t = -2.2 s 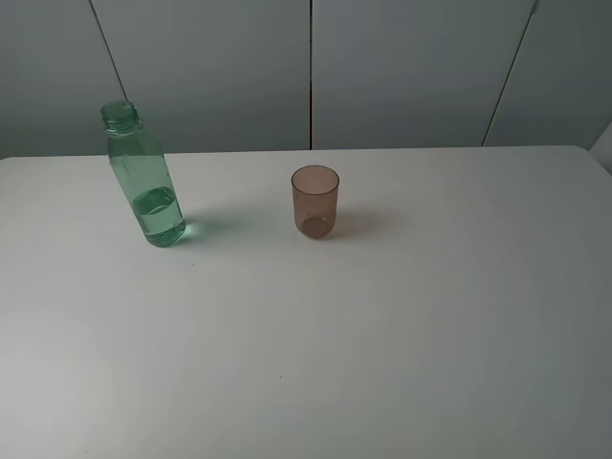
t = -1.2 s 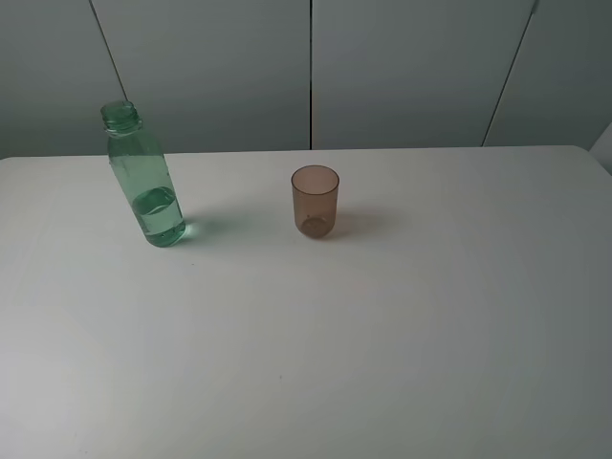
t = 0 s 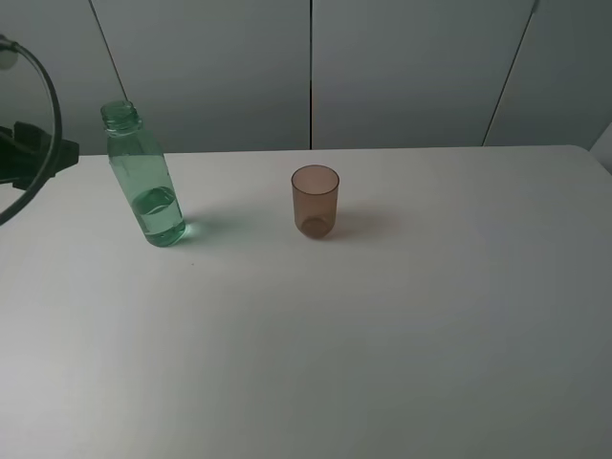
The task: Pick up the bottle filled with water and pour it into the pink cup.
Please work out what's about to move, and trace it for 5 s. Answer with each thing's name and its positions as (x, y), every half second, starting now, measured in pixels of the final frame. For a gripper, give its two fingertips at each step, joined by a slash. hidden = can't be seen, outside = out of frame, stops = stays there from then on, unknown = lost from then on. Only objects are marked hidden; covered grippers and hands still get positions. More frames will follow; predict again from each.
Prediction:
black robot gripper: (78, 149)/(46, 136) (103, 186)/(70, 174) (123, 201)/(87, 187) (140, 202)/(103, 184) (148, 199)/(111, 180) (156, 196)/(119, 176) (159, 195)/(121, 175) (170, 197)/(131, 177) (170, 186)/(132, 167) (174, 188)/(135, 168) (181, 192)/(140, 169)

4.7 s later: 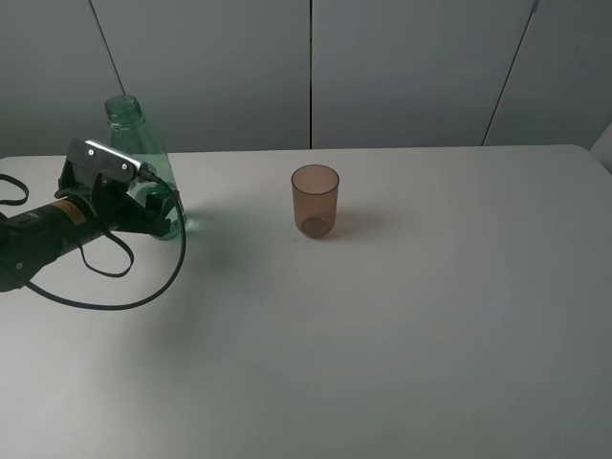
green transparent bottle: (146, 170) (149, 167) (153, 163) (165, 137) (188, 53) (219, 45) (254, 76) (276, 102) (290, 120) (295, 129) (295, 129)
black robot gripper: (177, 194)/(138, 173) (183, 190)/(142, 167) (190, 184)/(147, 159) (200, 163)/(159, 134) (221, 91)/(187, 56) (242, 80)/(209, 38) (268, 105)/(243, 58) (281, 125)/(275, 78) (285, 139)/(298, 93) (286, 144)/(304, 100) (286, 142)/(306, 98)

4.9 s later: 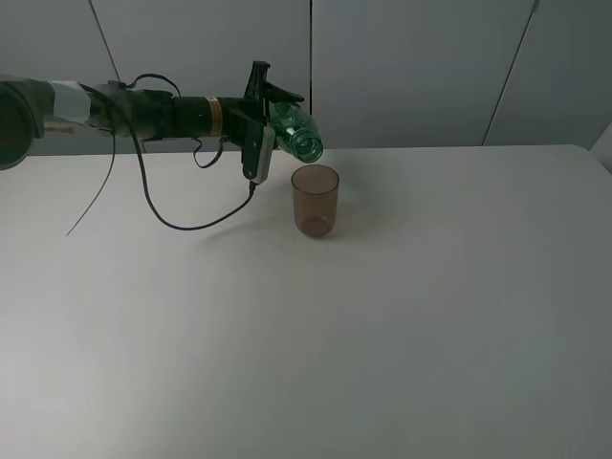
green transparent bottle: (295, 130) (296, 125) (298, 121) (299, 119) (299, 115) (299, 114) (299, 114) (300, 111) (300, 109) stops
black robot gripper: (286, 143)/(305, 99) (287, 137)/(308, 95) (288, 130)/(311, 91) (288, 127)/(312, 89) (290, 121)/(314, 84) (290, 121)/(314, 84) (290, 120)/(314, 84) (293, 116)/(315, 81) (297, 112)/(316, 78) (300, 107)/(317, 76) (301, 105)/(319, 75)

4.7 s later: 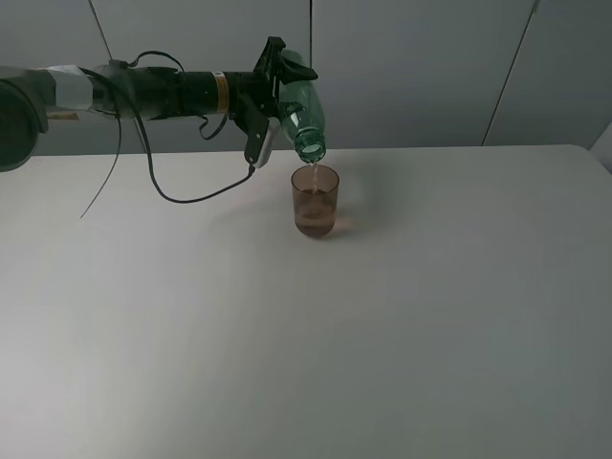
green transparent bottle: (300, 106) (300, 103) (300, 100) (301, 99) (304, 100) (302, 107) (268, 93) (158, 100) (88, 116) (92, 135) (112, 147)
black robot gripper: (300, 107)/(318, 77) (301, 104)/(319, 74) (302, 102)/(320, 72) (303, 101)/(321, 72) (306, 102)/(324, 72) (299, 121)/(312, 81) (279, 125)/(255, 85) (189, 127)/(151, 104) (129, 138)/(89, 123) (132, 153)/(93, 138) (149, 164)/(109, 147)

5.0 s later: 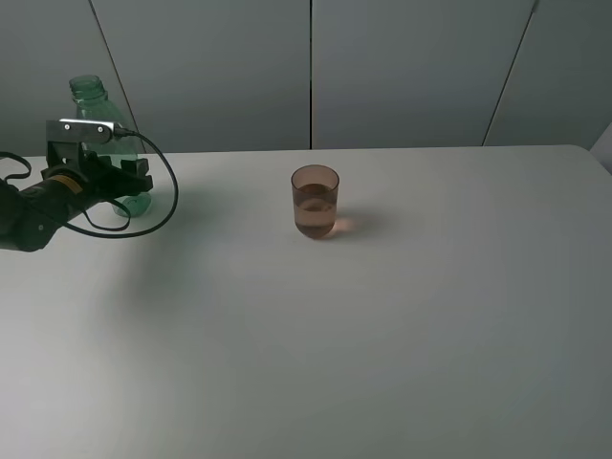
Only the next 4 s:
black robot gripper: (148, 164)/(109, 147) (152, 171)/(108, 149) (148, 180)/(101, 156) (127, 201)/(79, 174) outside outside outside outside outside

